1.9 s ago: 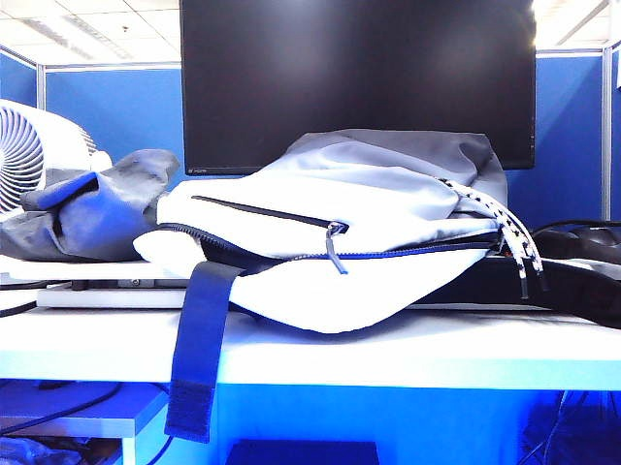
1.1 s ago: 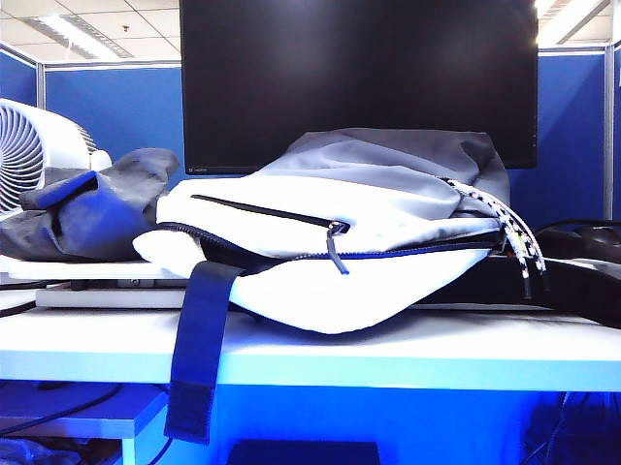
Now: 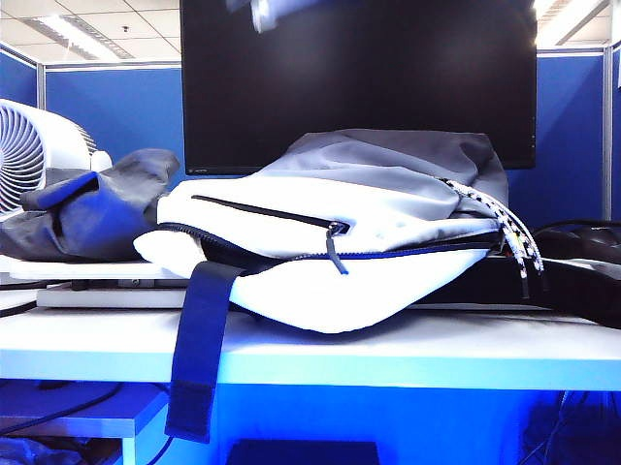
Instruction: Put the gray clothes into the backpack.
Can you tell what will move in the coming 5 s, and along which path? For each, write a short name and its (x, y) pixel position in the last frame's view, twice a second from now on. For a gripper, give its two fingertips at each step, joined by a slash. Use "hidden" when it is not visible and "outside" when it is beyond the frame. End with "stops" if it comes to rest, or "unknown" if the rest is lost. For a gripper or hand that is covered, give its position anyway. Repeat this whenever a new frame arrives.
white and gray backpack: (332, 229) (332, 229) (332, 229) (333, 230) (332, 223) (329, 198) (333, 184) (333, 178) stops
left gripper: outside outside outside outside outside outside outside outside (58, 107)/(24, 97) (85, 179)/(54, 158) (119, 219)/(96, 188)
right gripper: outside (225, 199)/(288, 172) (238, 215)/(292, 184) (274, 216)/(301, 201) (295, 184)/(302, 178) (331, 72)/(338, 68) (370, 36)/(377, 34) (363, 22)/(371, 22) (358, 19)/(367, 19) stops

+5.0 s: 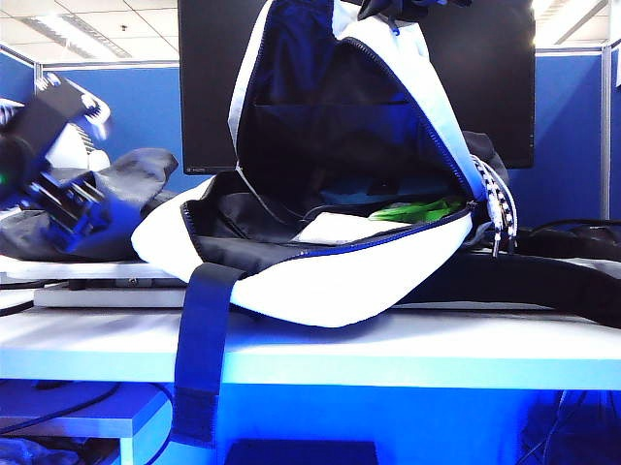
gray clothes: (95, 212) (99, 213) (105, 218) (100, 220) (86, 185) (125, 114) (212, 123) (268, 169) (291, 194) (290, 200) (283, 201)
left gripper: (118, 219)/(95, 188) (148, 215)/(124, 188) (158, 228)/(148, 216) (148, 231)/(142, 224) (97, 144)/(92, 139) (131, 27)/(124, 23) outside (345, 147)/(340, 141) (359, 160)/(351, 153) (359, 159)/(330, 147) (340, 137)/(290, 126)
right gripper: (357, 20)/(366, 20) (357, 20)/(366, 20) (357, 20)/(366, 20) (357, 20)/(366, 20) (357, 20)/(366, 20) (357, 20)/(366, 20) (357, 20)/(366, 20) (356, 20)/(365, 20) (355, 17)/(364, 17) (355, 15)/(364, 15) (346, 34)/(355, 35)

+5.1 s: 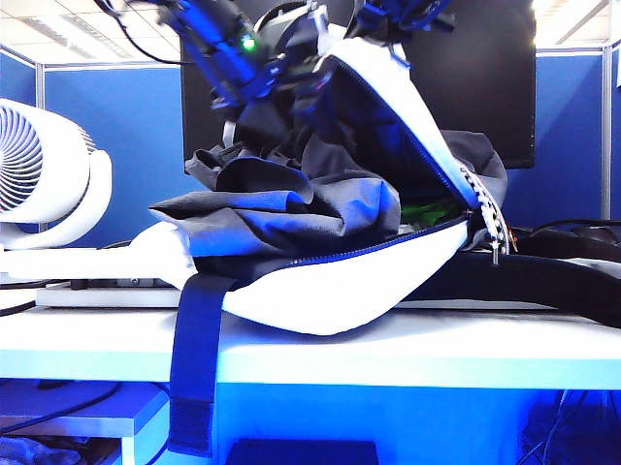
white and gray backpack: (331, 185) (329, 191) (328, 204) (326, 211) stops
gray clothes: (281, 201) (279, 204) (274, 210) (271, 215) stops
right gripper: (343, 40)/(352, 41) (325, 56)/(335, 59) (291, 82)/(339, 107) (262, 58)/(309, 107) (270, 84)/(330, 134) outside outside outside outside outside outside

